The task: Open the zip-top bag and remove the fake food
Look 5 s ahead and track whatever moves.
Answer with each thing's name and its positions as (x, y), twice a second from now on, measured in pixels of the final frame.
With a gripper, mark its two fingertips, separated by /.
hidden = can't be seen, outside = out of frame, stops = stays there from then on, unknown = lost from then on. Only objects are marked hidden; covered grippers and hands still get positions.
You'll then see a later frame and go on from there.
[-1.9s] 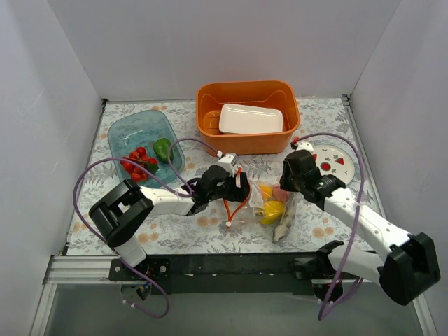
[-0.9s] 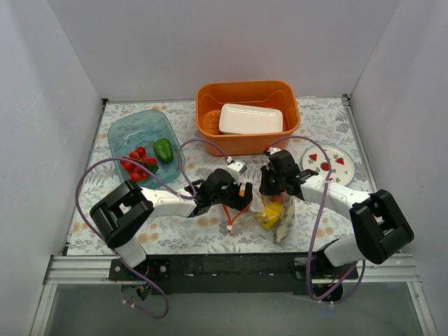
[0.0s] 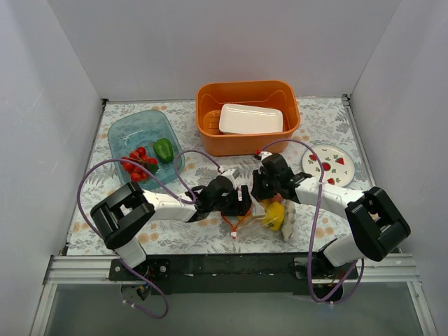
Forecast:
orange-yellow toy mango: (249, 209) (243, 209) (231, 207) (199, 183) (171, 157) (151, 139) hidden (158, 136) stops
yellow toy bell pepper: (274, 216) (275, 216) (275, 216) (274, 216) (274, 216) (274, 216) (274, 216) (274, 217) (272, 218) (269, 223) (267, 226)
pink toy peach: (276, 194) (275, 193) (275, 193) (274, 193) (274, 193) (274, 193) (273, 192) (272, 192) (272, 192) (269, 193) (266, 194)
robot's left gripper: (242, 212)/(256, 212) (241, 216)/(251, 215) (222, 215)/(234, 213) (189, 193)/(201, 188) (151, 135)/(161, 126) (140, 145)/(157, 132) (162, 135)/(180, 125) (217, 204)/(221, 202) (238, 218)/(242, 216) (245, 226)/(259, 222) (250, 227)/(267, 223)
robot's right gripper: (251, 195)/(252, 195) (251, 191)/(254, 191) (254, 189)/(259, 189) (255, 186)/(259, 186) (254, 184)/(259, 183) (255, 182)/(264, 180) (263, 184)/(275, 181) (273, 200)/(283, 199) (278, 208)/(283, 209) (277, 212)/(277, 212) (271, 213)/(271, 213)

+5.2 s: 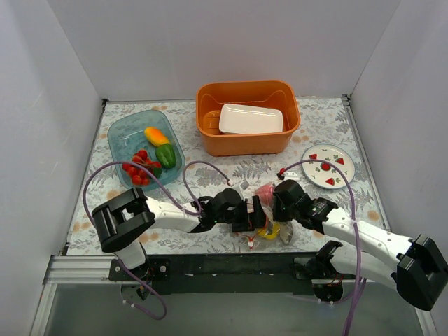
clear zip-top bag with orange zipper: (267, 217) (267, 218) (265, 218) (264, 218) (262, 218) (262, 218) (261, 218) (261, 218) (262, 218) (262, 218) (257, 219)
yellow toy bell pepper: (268, 228) (266, 228) (254, 225) (218, 200) (170, 155) (140, 134) (134, 135) stops
gray toy fish: (284, 218) (285, 218) (286, 218) (287, 216) (286, 216) (286, 216) (286, 216) (286, 216) (285, 215) (284, 214) (277, 212)
robot's left gripper: (254, 229)/(272, 225) (257, 227)/(273, 225) (245, 224)/(262, 221) (211, 214)/(230, 209) (150, 145)/(165, 131) (128, 146)/(143, 130) (131, 138)/(145, 126) (205, 189)/(211, 187) (236, 212)/(240, 211) (238, 218)/(242, 217) (235, 220)/(237, 220)
robot's right gripper: (272, 213)/(272, 213) (271, 214)/(271, 214) (276, 212)/(276, 212) (277, 209)/(277, 209) (277, 208)/(277, 208) (275, 209)/(275, 209) (273, 208)/(277, 208) (277, 204)/(289, 203) (278, 210)/(293, 211) (277, 212)/(290, 214) (277, 211)/(281, 211)

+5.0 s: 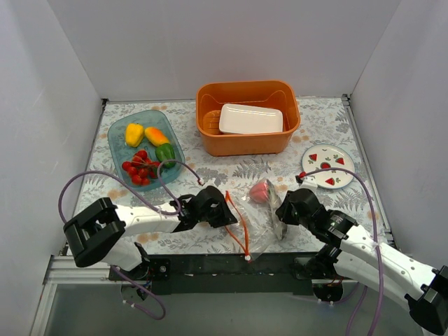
clear zip-top bag with orange zipper: (257, 219) (253, 218) (255, 218) (260, 219) (269, 223) (270, 223) (270, 223) (262, 219) (252, 215) (250, 214) (247, 218)
gray toy fish: (277, 212) (272, 213) (276, 214) (283, 216) (293, 220) (294, 220) (293, 220) (284, 218) (267, 216) (262, 214) (261, 215)
pink toy peach: (260, 192) (256, 192) (262, 193) (270, 195) (280, 198) (281, 198) (281, 198) (274, 195) (255, 194) (248, 193) (248, 195)
robot's left gripper: (236, 221)/(237, 220) (246, 225)/(249, 223) (246, 224)/(250, 223) (248, 224)/(251, 223) (248, 225)/(252, 223) (248, 225)/(252, 224) (248, 225)/(252, 223) (248, 225)/(253, 224) (255, 226)/(264, 223) (255, 228)/(266, 225) (247, 232)/(250, 231)
robot's right gripper: (277, 211)/(280, 211) (268, 210)/(277, 211) (278, 214)/(290, 218) (286, 215)/(297, 221) (296, 222)/(307, 230) (302, 217)/(311, 226) (295, 218)/(307, 229) (289, 219)/(291, 221) (272, 215)/(272, 215) (264, 207)/(264, 207) (267, 204)/(278, 207)

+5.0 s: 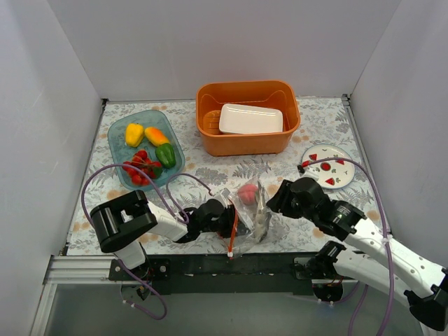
clear zip-top bag with orange zipper: (247, 218) (245, 220) (242, 218) (244, 215) (249, 213) (249, 213) (246, 210) stops
gray toy fish: (261, 215) (260, 216) (252, 212) (255, 215) (255, 216) (252, 216) (243, 216) (239, 216) (234, 215) (226, 216) (211, 221)
robot's left gripper: (247, 232)/(250, 231) (245, 232)/(246, 231) (241, 230)/(242, 229) (237, 225)/(245, 223) (244, 221)/(259, 223) (249, 224)/(255, 224) (237, 225)/(243, 223) (234, 222)/(240, 220) (227, 222)/(233, 222) (220, 225)/(226, 225) (205, 229)/(212, 227)
robot's right gripper: (267, 203)/(278, 206) (272, 220)/(275, 220) (278, 209)/(278, 209) (282, 223)/(282, 223) (279, 222)/(279, 222) (281, 218)/(281, 218) (286, 209)/(286, 209) (287, 210)/(287, 210) (288, 204)/(288, 204) (294, 204)/(294, 204) (294, 207)/(294, 207)

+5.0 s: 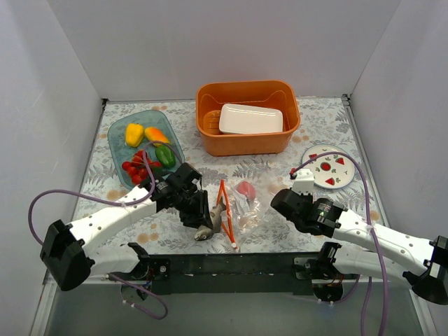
clear zip-top bag with orange zipper: (247, 209) (246, 209) (243, 208) (242, 207) (242, 207) (243, 207) (244, 208) (244, 208) (244, 208) (251, 213) (257, 215)
gray toy fish: (211, 221) (186, 172) (164, 137) (161, 135) stops
robot's left gripper: (205, 229)/(212, 227) (182, 180)/(189, 176) (164, 138)/(168, 133) (154, 143)/(171, 127) (186, 174)/(194, 169) (218, 204)/(222, 201) (223, 204)/(228, 200) (223, 212)/(227, 209) (223, 210)/(233, 204) (231, 217)/(245, 212) (237, 219)/(255, 215)
robot's right gripper: (294, 207)/(294, 207) (292, 208)/(292, 208) (287, 208)/(287, 208) (285, 208)/(285, 208) (285, 209)/(285, 209) (279, 210)/(292, 209) (250, 188)/(264, 187) (243, 178)/(257, 180) (238, 187)/(250, 189) (234, 192)/(247, 194) (239, 200)/(250, 203)

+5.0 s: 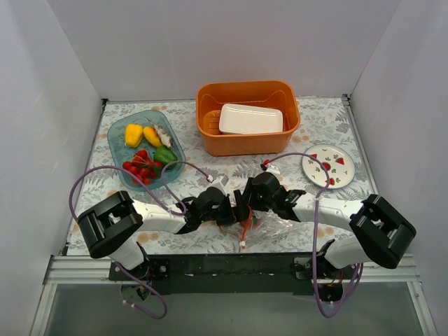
pink toy peach: hidden hidden hidden hidden hidden (223, 195) hidden hidden (141, 144) (141, 144) hidden
robot's left gripper: (237, 219)/(255, 215) (241, 220)/(261, 219) (239, 220)/(259, 221) (235, 216)/(253, 217) (222, 214)/(239, 213) (216, 207)/(233, 204) (187, 178)/(203, 171) (146, 136)/(158, 125) (134, 144)/(150, 131) (134, 145)/(154, 131) (198, 169)/(223, 166)
robot's right gripper: (239, 200)/(250, 203) (240, 200)/(252, 202) (247, 201)/(257, 203) (254, 203)/(256, 203) (261, 199)/(261, 199) (263, 201)/(263, 201) (265, 199)/(265, 199) (265, 199)/(265, 199) (260, 194)/(266, 194) (256, 189)/(272, 189) (265, 184)/(284, 184)

